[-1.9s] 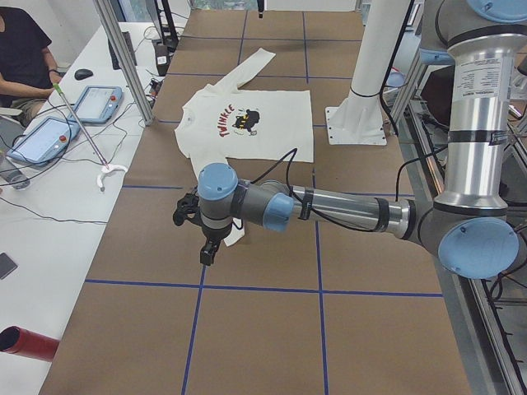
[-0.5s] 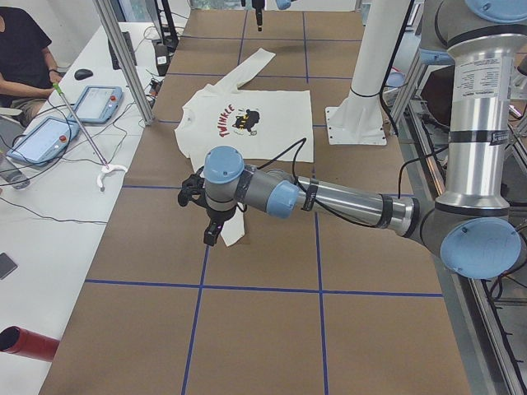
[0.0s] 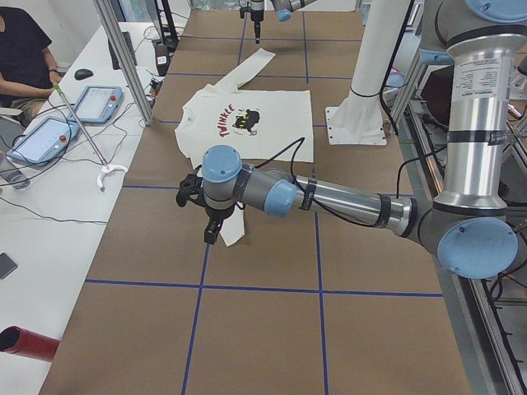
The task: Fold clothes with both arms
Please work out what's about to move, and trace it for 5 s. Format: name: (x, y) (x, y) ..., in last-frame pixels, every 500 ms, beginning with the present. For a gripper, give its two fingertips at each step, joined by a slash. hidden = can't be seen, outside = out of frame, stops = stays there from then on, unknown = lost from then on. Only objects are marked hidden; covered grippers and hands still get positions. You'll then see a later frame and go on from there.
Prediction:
robot's left gripper: (213, 239)/(224, 214) (213, 239)/(224, 213) (212, 238)/(224, 212) (212, 237)/(224, 212) (212, 237)/(224, 211) (212, 236)/(223, 210) (211, 235)/(222, 210) (209, 233)/(221, 207) (208, 230)/(220, 205) (208, 228)/(221, 204) (213, 226)/(221, 202)
robot's right gripper: (257, 44)/(257, 38) (259, 49)/(259, 43) (259, 52)/(260, 47) (261, 52)/(262, 48) (261, 51)/(261, 51) (257, 50)/(257, 50) (238, 60)/(238, 60) (221, 85)/(221, 85) (219, 124)/(219, 123) (226, 138)/(228, 137) (225, 134)/(231, 128)

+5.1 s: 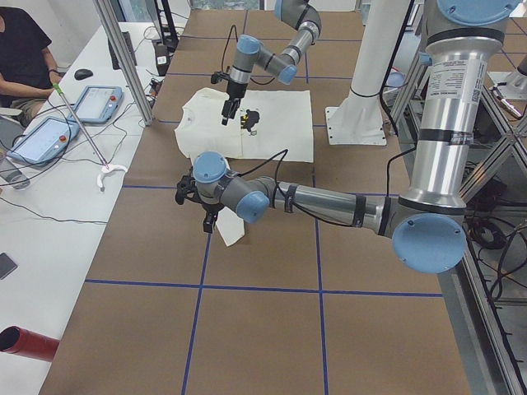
robot's left gripper: (212, 227)/(220, 204) (213, 239)/(218, 217) (219, 248)/(221, 231) (225, 247)/(227, 233) (228, 246)/(230, 234) (228, 247)/(230, 235) (230, 248)/(232, 237) (231, 239)/(231, 238) (231, 201)/(231, 201) (227, 129)/(227, 129) (235, 83)/(234, 83)
robot's right gripper: (224, 130)/(231, 124) (219, 92)/(227, 87) (223, 73)/(230, 70) (225, 70)/(232, 67) (225, 70)/(232, 67) (225, 70)/(232, 67) (225, 70)/(232, 67) (225, 70)/(233, 67) (225, 67)/(232, 63) (228, 57)/(234, 54) (235, 50)/(241, 47)

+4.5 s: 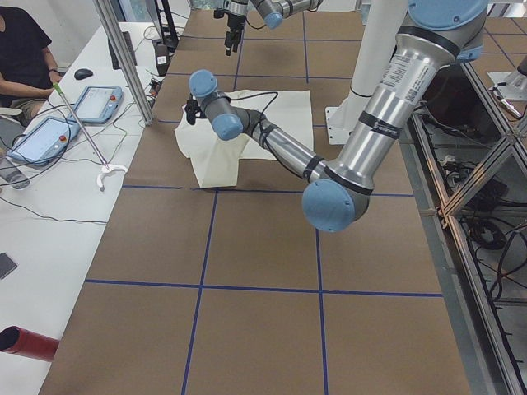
robot's left gripper: (228, 126)/(228, 125) (235, 82)/(235, 82) (240, 79)/(240, 79) (237, 82)/(237, 74) (243, 91)/(242, 79) (248, 108)/(248, 95) (247, 113)/(247, 99) stops
robot's right gripper: (228, 57)/(234, 53) (236, 50)/(241, 47) (236, 48)/(242, 45) (239, 47)/(245, 44) (250, 58)/(256, 54) (281, 87)/(288, 82) (300, 95)/(308, 90) (301, 93)/(309, 88) (304, 94)/(311, 89) (305, 94)/(310, 90) (308, 93)/(308, 92)

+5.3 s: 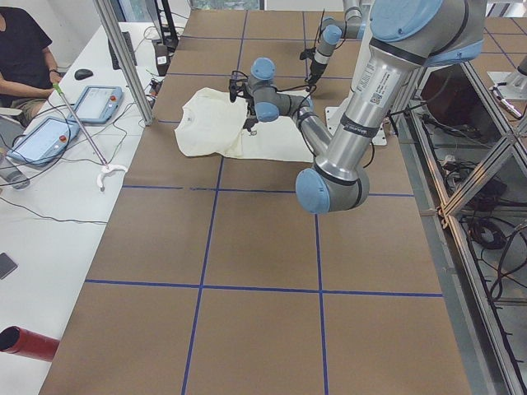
robot's left gripper: (250, 117)/(249, 104) (280, 135)/(276, 123) (307, 156)/(301, 146) (315, 163)/(310, 154) (315, 163)/(310, 156) (314, 163)/(311, 158) (311, 160)/(311, 160) (315, 145)/(315, 145) (322, 129)/(322, 129) (287, 127)/(287, 127) (240, 133)/(240, 133)
robot's right gripper: (307, 91)/(307, 91) (307, 89)/(307, 89) (307, 89)/(307, 89) (306, 90)/(307, 89) (306, 89)/(307, 89) (306, 89)/(306, 89) (306, 88)/(306, 88) (307, 84)/(307, 84) (308, 74)/(308, 74) (281, 73)/(281, 73) (240, 71)/(240, 71)

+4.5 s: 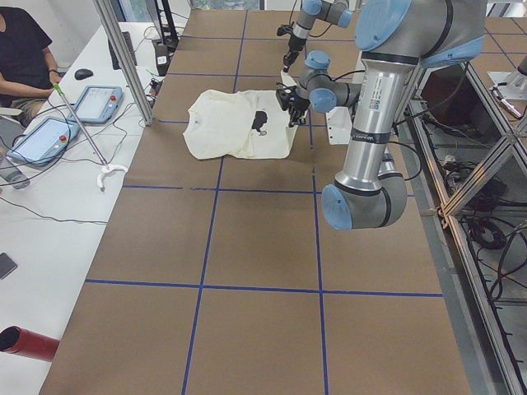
cream long-sleeve shirt with cat print: (241, 123) (234, 123) (227, 123) (222, 123) (221, 124) (221, 124) (221, 124) (221, 124) (221, 124) (226, 122) (231, 118)
robot's left gripper: (284, 127)/(284, 127) (238, 134)/(238, 134) (213, 139)/(213, 139) (204, 147)/(204, 147) (200, 148)/(200, 148) (199, 149)/(199, 143) (203, 144)/(202, 135) stops
robot's right gripper: (279, 73)/(279, 73) (238, 71)/(238, 71) (215, 77)/(215, 77) (209, 84)/(209, 83) (207, 86)/(208, 85) (207, 85)/(211, 81) (230, 85)/(235, 81) (242, 86)/(250, 82) (249, 91)/(257, 88) (253, 91)/(255, 91) (260, 84)/(261, 83)

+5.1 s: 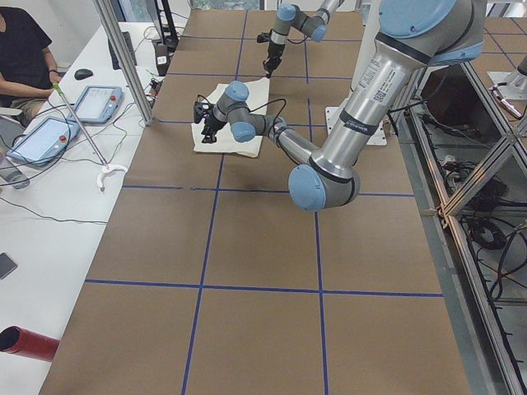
cream long-sleeve shirt with cat print: (232, 118) (250, 113) (268, 109) (281, 105) (281, 105) (281, 105) (281, 105) (279, 106) (275, 109) (268, 113) (248, 123)
robot's left gripper: (203, 143)/(203, 135) (211, 134)/(211, 126) (232, 116)/(230, 107) (271, 122)/(267, 111) (285, 131)/(279, 121) (277, 136)/(272, 127) (274, 139)/(270, 131) (271, 140)/(267, 134) (259, 140)/(259, 139) (242, 142)/(242, 142) (198, 137)/(197, 137)
robot's right gripper: (265, 80)/(265, 80) (321, 70)/(321, 70) (339, 82)/(342, 77) (291, 77)/(298, 73) (249, 74)/(257, 69) (244, 74)/(251, 69) (243, 74)/(251, 69) (243, 75)/(251, 69) (243, 75)/(251, 70) (243, 76)/(251, 70) (247, 82)/(254, 77)

